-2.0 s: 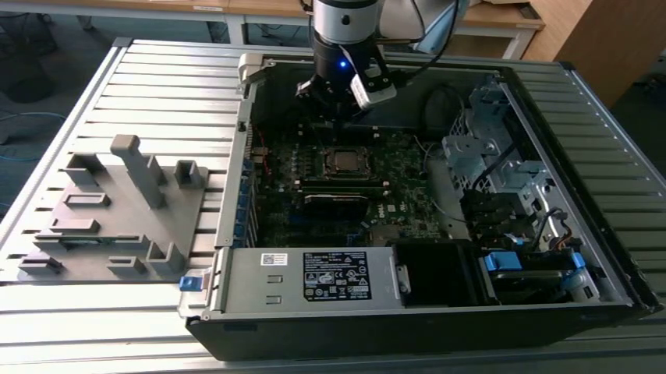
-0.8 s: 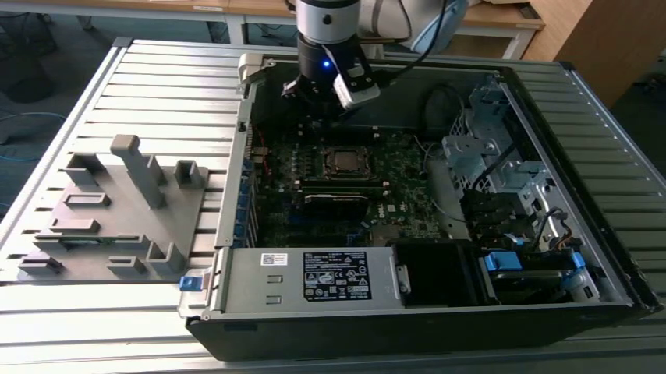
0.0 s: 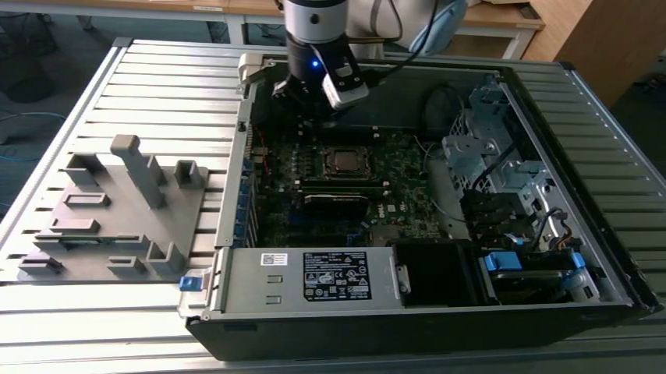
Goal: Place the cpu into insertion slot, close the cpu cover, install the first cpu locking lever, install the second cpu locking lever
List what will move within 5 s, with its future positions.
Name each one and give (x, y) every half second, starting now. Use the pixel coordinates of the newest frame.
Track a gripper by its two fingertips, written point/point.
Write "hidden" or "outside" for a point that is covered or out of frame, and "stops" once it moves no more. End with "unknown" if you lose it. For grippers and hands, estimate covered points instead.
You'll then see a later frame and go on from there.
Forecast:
gripper: (320, 137)/(320, 137) (316, 137)/(316, 137) (313, 137)/(313, 137) (313, 136)/(313, 136) (313, 131)/(313, 131) (313, 130)/(313, 130) (307, 131)/(306, 131) (305, 131)/(305, 131) (305, 127)/(305, 127) (305, 124)/(305, 124) (304, 121)/(304, 121)

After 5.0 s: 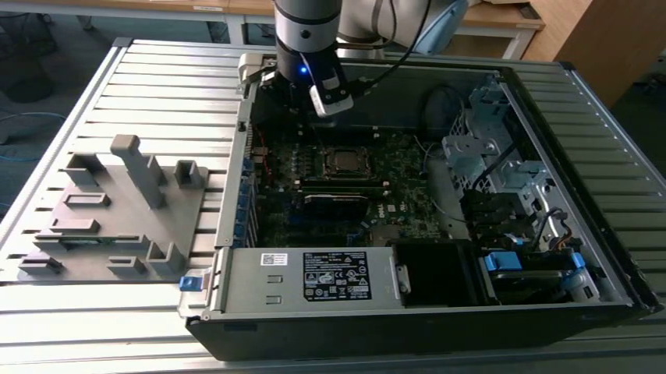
metal CPU locking lever: (315, 133) (322, 133) (328, 132) (334, 132) (339, 135) stops
gripper: (304, 121)/(304, 121) (305, 122)/(305, 122) (310, 122)/(310, 122) (319, 123)/(319, 123) (325, 123)/(325, 123) stops

